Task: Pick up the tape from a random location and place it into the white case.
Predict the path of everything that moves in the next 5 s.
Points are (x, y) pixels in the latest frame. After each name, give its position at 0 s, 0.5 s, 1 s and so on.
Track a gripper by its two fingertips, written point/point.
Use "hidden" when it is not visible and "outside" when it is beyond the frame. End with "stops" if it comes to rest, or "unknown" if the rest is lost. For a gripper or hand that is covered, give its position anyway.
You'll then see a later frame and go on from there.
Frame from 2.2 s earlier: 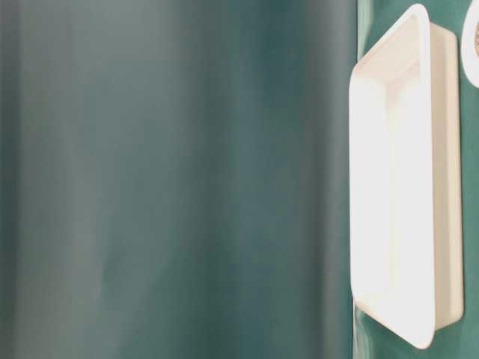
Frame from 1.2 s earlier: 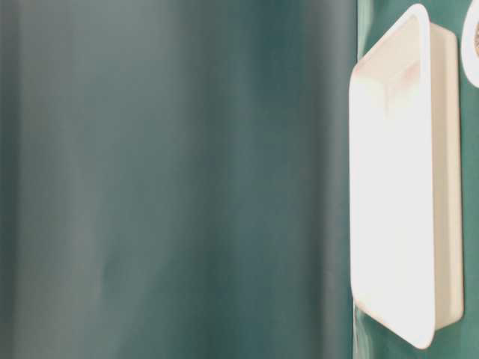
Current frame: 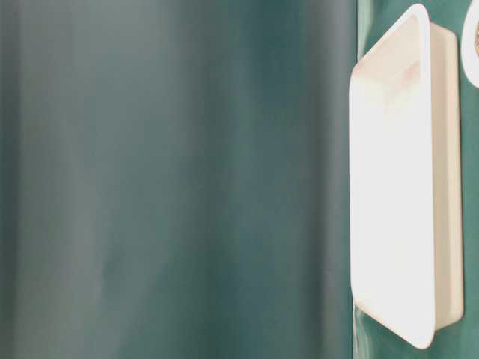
left gripper: outside outside (165, 206)/(176, 210) (187, 94)/(200, 110) (243, 70)/(243, 94) (298, 45)/(286, 77) (312, 45)/(296, 77) (327, 55)/(308, 85) (380, 65)/(359, 92) (475, 72)/(452, 96) outside

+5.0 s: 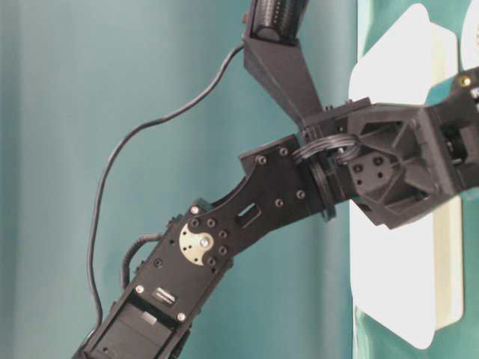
red tape roll: hidden hidden hidden hidden hidden (316, 109) (201, 111) (132, 115) (131, 116) (134, 116) (165, 145)
left gripper: outside outside outside outside outside (324, 118)/(319, 123) (214, 118)/(205, 127) (149, 118)/(137, 130) (147, 119)/(135, 131) (149, 119)/(138, 131) (175, 149)/(166, 160)

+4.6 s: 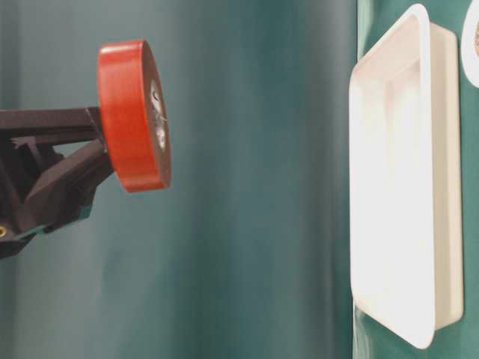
red tape roll: (135, 116) (171, 151) (185, 166) (196, 179) (206, 183) (271, 187) (336, 192) (384, 194) (400, 192) (404, 191) (412, 191)
left gripper: (150, 119)/(138, 131) (180, 155)/(172, 166) (193, 171)/(186, 182) (203, 185)/(196, 195) (213, 188)/(206, 198) (279, 192)/(270, 201) (345, 197)/(333, 203) (392, 199)/(379, 204) (408, 197)/(394, 203) (407, 193)/(390, 207) (372, 187)/(353, 213)

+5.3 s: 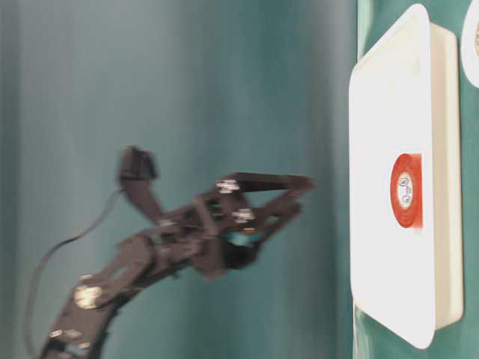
left gripper: (314, 183)/(301, 207) (257, 179)/(249, 201) (248, 165)/(242, 183) (221, 198)/(219, 208) (185, 255)/(186, 260) outside outside outside outside outside outside

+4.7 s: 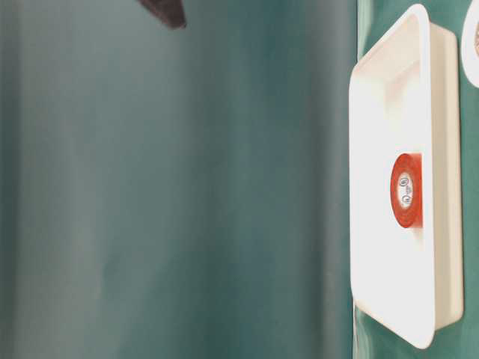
right gripper: (180, 27)/(191, 0) (184, 61)/(201, 18) (202, 60)/(216, 17) (226, 58)/(240, 15) (261, 56)/(283, 12) (283, 52)/(307, 9) (301, 48)/(327, 6) (349, 43)/(383, 2) (441, 43)/(471, 3) (478, 46)/(478, 8) (478, 46)/(478, 16)

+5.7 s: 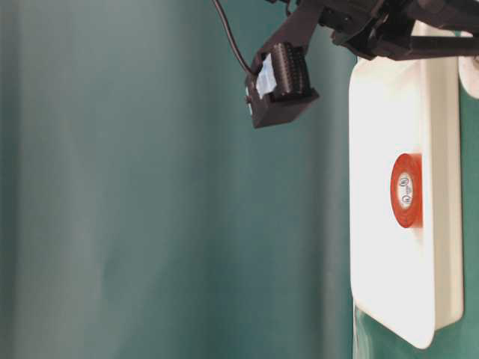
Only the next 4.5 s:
white tape roll: (473, 55) (409, 47) (334, 39) (243, 31) (212, 26) (213, 25) (213, 25) (212, 26) (212, 37) (214, 49)
right gripper: (478, 46)/(478, 27) (417, 40)/(427, 21) (344, 33)/(359, 14) (250, 22)/(258, 5) (219, 17)/(224, 2) (219, 16)/(224, 1) (219, 16)/(224, 1) (219, 18)/(224, 2) (220, 34)/(225, 21) (222, 54)/(228, 46)

